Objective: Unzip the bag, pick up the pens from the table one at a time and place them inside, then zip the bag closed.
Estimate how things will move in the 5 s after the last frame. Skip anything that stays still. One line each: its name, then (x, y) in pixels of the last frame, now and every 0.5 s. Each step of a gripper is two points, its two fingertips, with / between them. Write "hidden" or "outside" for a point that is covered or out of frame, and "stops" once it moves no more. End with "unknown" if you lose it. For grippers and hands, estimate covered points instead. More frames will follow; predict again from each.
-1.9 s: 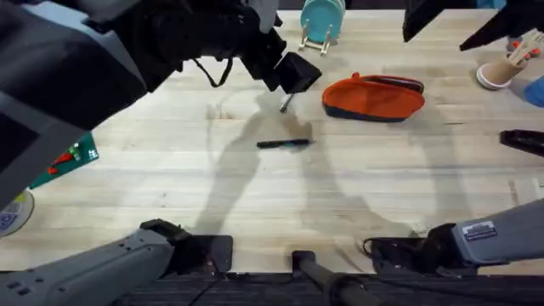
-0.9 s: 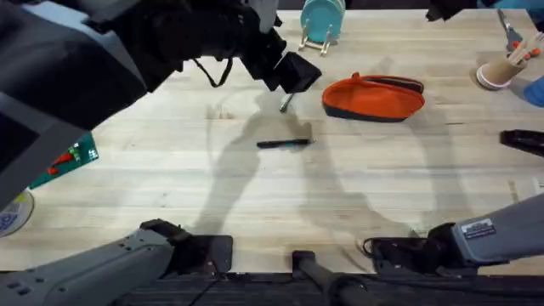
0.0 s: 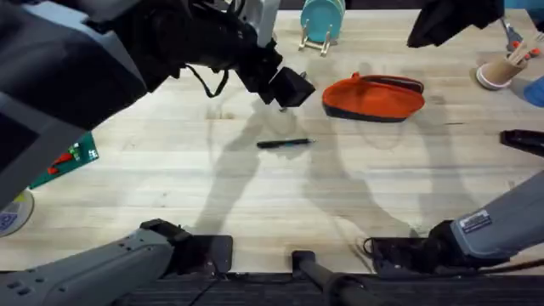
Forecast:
robot's right gripper: (409, 41)/(409, 41) (393, 76)/(393, 76) (390, 73)/(390, 73) (388, 78)/(388, 78) (382, 79)/(382, 79) (379, 90)/(379, 90) (376, 107)/(378, 79) (376, 108)/(378, 79) (373, 98)/(385, 70) (377, 78)/(406, 57) (377, 49)/(416, 48)

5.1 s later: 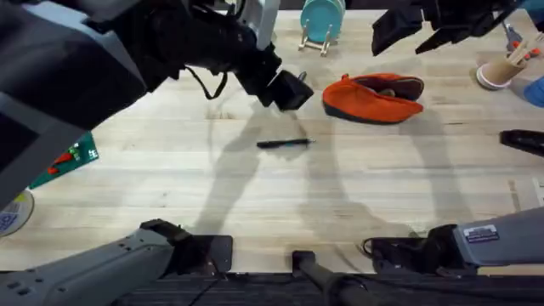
black pen: (286, 143) (286, 143) (286, 143) (286, 143) (286, 143) (286, 143) (286, 143) (286, 143) (287, 144) (289, 143) (305, 113)
robot's left gripper: (276, 49)/(304, 85) (283, 82)/(293, 127) (282, 98)/(283, 144) (284, 112)/(283, 153) (284, 133)/(282, 166) (291, 129)/(289, 163) (293, 130)/(296, 163) (295, 143)/(296, 148) (298, 145)/(298, 145) (300, 142)/(300, 142) (316, 115)/(316, 115)
robot's right gripper: (376, 49)/(416, 48) (376, 49)/(415, 49) (377, 54)/(416, 55) (377, 55)/(416, 55) (377, 55)/(416, 56) (377, 55)/(416, 55) (377, 55)/(416, 56) (377, 55)/(416, 56) (383, 51)/(424, 52) (438, 32)/(490, 35) (456, 80)/(510, 86)

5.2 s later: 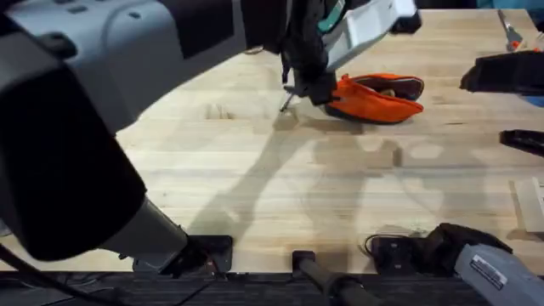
black pen: (315, 94) (367, 64) (420, 54) (413, 69) (401, 81) (391, 90) (387, 98) (387, 103) (386, 99) stops
robot's left gripper: (327, 94)/(327, 94) (373, 59)/(373, 59) (429, 51)/(429, 51) (415, 69)/(415, 69) (406, 78)/(406, 78) (393, 89)/(393, 89) (390, 92)/(390, 92) (384, 76)/(396, 109) (378, 76)/(391, 109) (367, 56)/(382, 91) (321, 52)/(338, 84)
robot's right gripper: (468, 81)/(525, 87) (477, 80)/(538, 86) (481, 78)/(542, 84) (477, 77)/(539, 82) stops

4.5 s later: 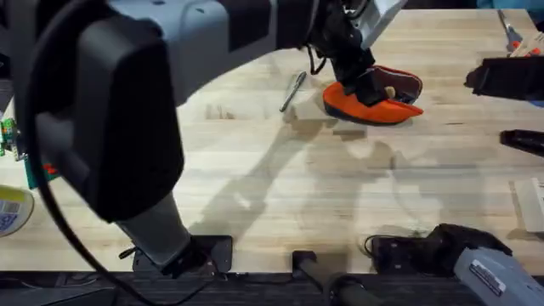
robot's left gripper: (367, 56)/(382, 91) (321, 52)/(338, 84) (292, 56)/(314, 85) (288, 61)/(309, 90) (284, 57)/(314, 78) (279, 61)/(311, 78) (275, 76)/(303, 91) (274, 88)/(300, 102) (280, 92)/(296, 101) (286, 96)/(290, 98) (288, 96)/(289, 96)

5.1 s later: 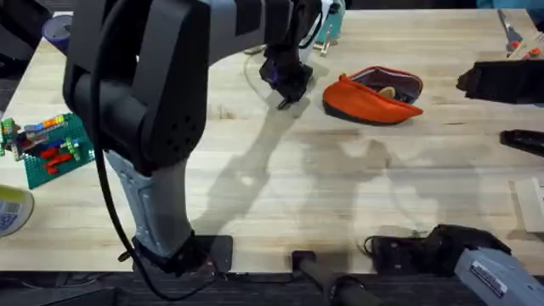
silver pen: (294, 91) (305, 64) (333, 45) (382, 50) (398, 61) (405, 67) (394, 82) (383, 92) stops
robot's left gripper: (288, 95)/(289, 96) (297, 70)/(297, 70) (325, 41)/(325, 41) (367, 54)/(367, 54) (394, 58)/(394, 58) (391, 67)/(391, 67) (378, 84)/(378, 84) (374, 73)/(382, 96) (373, 71)/(384, 100) (368, 59)/(381, 89) (342, 30)/(360, 58)

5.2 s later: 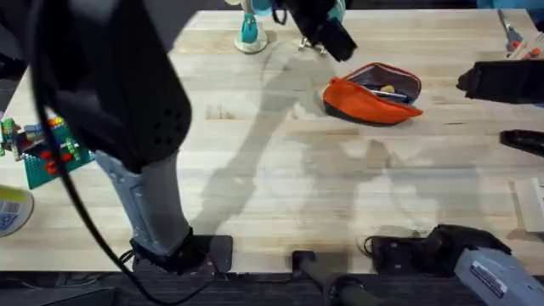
robot's left gripper: (330, 26)/(349, 52) (303, 23)/(326, 43) outside/(316, 19) (287, 35)/(308, 71) (295, 60)/(307, 100) (291, 62)/(304, 101) stops
robot's right gripper: (465, 78)/(526, 78) (465, 78)/(526, 78) (465, 78)/(526, 78) (465, 78)/(526, 78) (465, 78)/(526, 78) (466, 76)/(525, 80) (451, 76)/(506, 76) (405, 51)/(450, 40) (369, 48)/(410, 24) (350, 50)/(387, 24) (339, 54)/(374, 26)

